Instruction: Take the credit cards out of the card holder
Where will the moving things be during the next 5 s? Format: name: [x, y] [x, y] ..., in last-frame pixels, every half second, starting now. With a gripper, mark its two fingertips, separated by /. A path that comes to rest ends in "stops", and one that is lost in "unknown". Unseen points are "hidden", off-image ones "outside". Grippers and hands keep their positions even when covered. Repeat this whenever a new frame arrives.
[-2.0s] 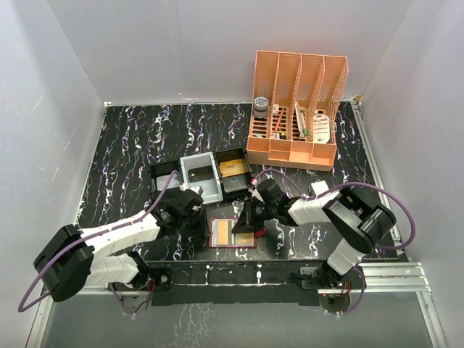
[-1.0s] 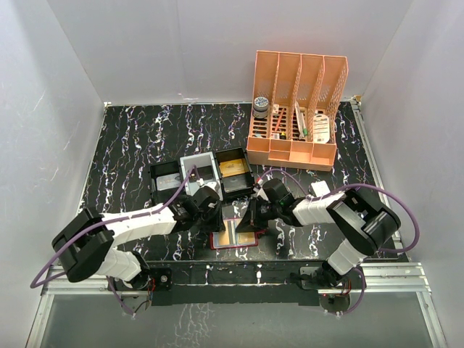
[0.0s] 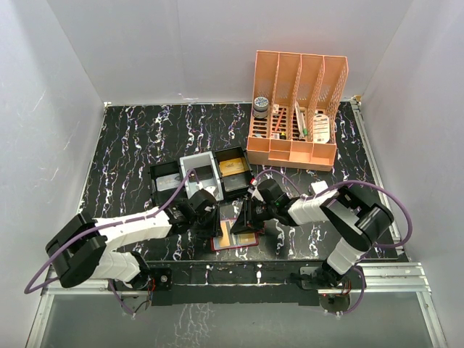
gold card with black stripe: [226, 233] [226, 233] [227, 232] [229, 233] [229, 232] [229, 232] [229, 232] [230, 232] [233, 231] [243, 215] [250, 192]
robot's left gripper: [219, 234]/[222, 234] [218, 234]/[220, 235] [215, 236]/[218, 236] [220, 226]/[226, 226] [225, 233]/[226, 233] [224, 235]/[225, 235] [224, 235]/[225, 235] [224, 235]/[225, 235] [224, 235]/[225, 235] [217, 233]/[224, 233] [206, 221]/[222, 220]
robot's right gripper: [232, 231]/[233, 232] [232, 231]/[232, 231] [235, 228]/[235, 228] [238, 231]/[238, 231] [239, 231]/[239, 231] [236, 229]/[237, 229] [231, 231]/[232, 231] [234, 231]/[234, 231] [235, 231]/[235, 231] [244, 216]/[244, 216] [255, 192]/[255, 192]

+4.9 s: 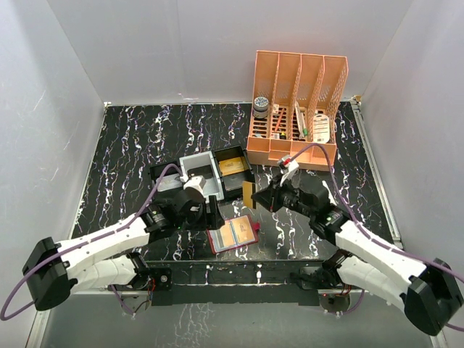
gold card with black stripe: [249, 194] [250, 181] [237, 169] [230, 169] hidden hidden hidden [231, 166] stops
robot's left gripper: [208, 222]/[224, 221] [195, 224]/[217, 222] [181, 229]/[204, 223] [183, 233]/[206, 227] [184, 234]/[207, 227] [185, 235]/[208, 228] [187, 235]/[209, 229] [193, 229]/[215, 222] [204, 220]/[223, 214] [220, 224]/[237, 220] [229, 226]/[242, 222]
robot's right gripper: [252, 195]/[252, 195] [254, 182]/[254, 182] [242, 166]/[242, 166] [234, 159]/[234, 159] [231, 162]/[231, 162] [228, 164]/[229, 161] [227, 166]/[229, 160] [233, 155]/[246, 142] [245, 182]/[266, 179] [245, 212]/[249, 212] [247, 222]/[250, 222]

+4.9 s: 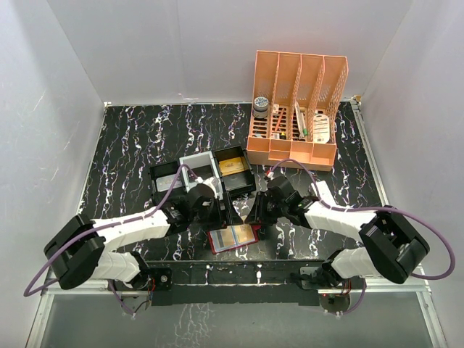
robot's left gripper: [228, 225]/[242, 222] [232, 229]/[243, 226] [234, 232]/[240, 230] [234, 232]/[238, 231] [235, 232]/[237, 231] [234, 230]/[238, 229] [232, 231]/[238, 229] [234, 230]/[237, 229] [236, 231]/[238, 230] [235, 232]/[235, 232] [236, 234]/[237, 233]

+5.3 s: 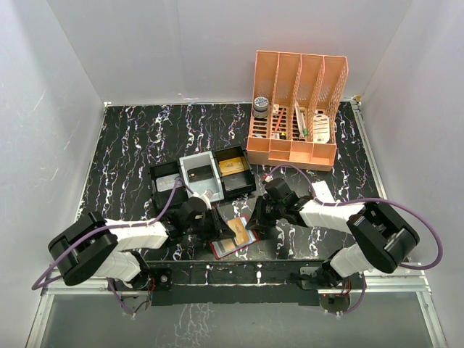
robot's left gripper: [235, 235]/[235, 234] [233, 235]/[233, 235] [233, 235]/[233, 235] [234, 236]/[234, 236] [231, 236]/[232, 236] [232, 237]/[232, 236] [229, 238]/[229, 238] stops
robot's right gripper: [247, 227]/[247, 227] [247, 227]/[247, 227] [241, 222]/[245, 222] [242, 227]/[242, 227] [243, 227]/[243, 227] [243, 226]/[243, 226] [244, 225]/[244, 225] [244, 222]/[246, 222] [234, 222]/[239, 222] [238, 226]/[241, 226] [241, 225]/[243, 225]

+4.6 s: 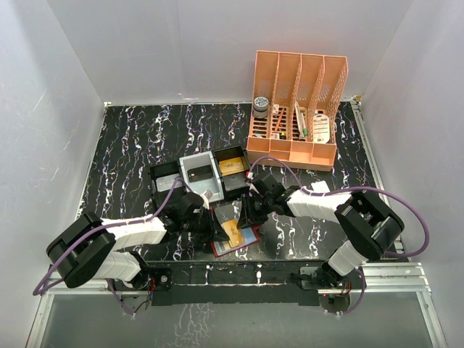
gold credit card: [232, 233] [232, 233] [232, 233] [231, 231] [221, 223] [219, 213] [225, 213] [224, 211] [224, 208] [230, 196] [242, 169]
robot's left gripper: [229, 238]/[229, 238] [229, 238]/[229, 238] [230, 236]/[231, 236] [228, 235]/[228, 235] [220, 228]/[220, 228] [216, 217]/[216, 217] [220, 218]/[220, 218] [218, 215]/[218, 215] [217, 211]/[217, 211] [206, 205]/[216, 203] [182, 210]/[199, 204]
robot's right gripper: [239, 226]/[241, 226] [240, 224]/[243, 223] [238, 228]/[240, 228] [238, 226]/[241, 226] [232, 212]/[242, 212] [232, 205]/[242, 206] [225, 208]/[228, 208] [225, 207]/[226, 207] [224, 207]/[224, 207] [232, 198]/[232, 198] [244, 166]/[244, 166]

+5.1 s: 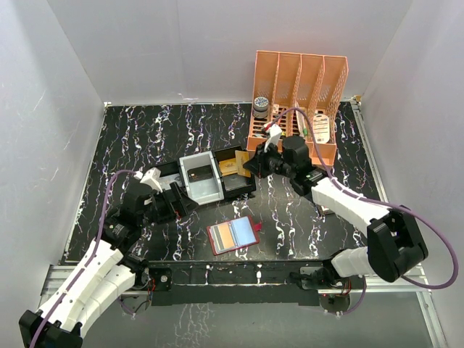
gold credit card: [243, 164] [233, 167] [231, 168] [231, 168] hidden [232, 168] stops
robot's left gripper: [180, 210]/[198, 204] [180, 211]/[197, 204] [182, 212]/[199, 206] [182, 213]/[199, 206] [184, 214]/[201, 207] [185, 212]/[201, 206] [178, 212]/[195, 203] [170, 214]/[189, 203] [170, 215]/[188, 204] [174, 215]/[192, 204] [194, 222]/[205, 216]
robot's right gripper: [244, 165]/[244, 165] [238, 154]/[238, 154] [233, 161]/[233, 161] [232, 162]/[232, 161] [232, 165]/[233, 159] [230, 160]/[241, 148] [217, 217]/[230, 214] [216, 232]/[232, 226] [220, 232]/[230, 228] [224, 230]/[224, 230] [230, 229]/[230, 229]

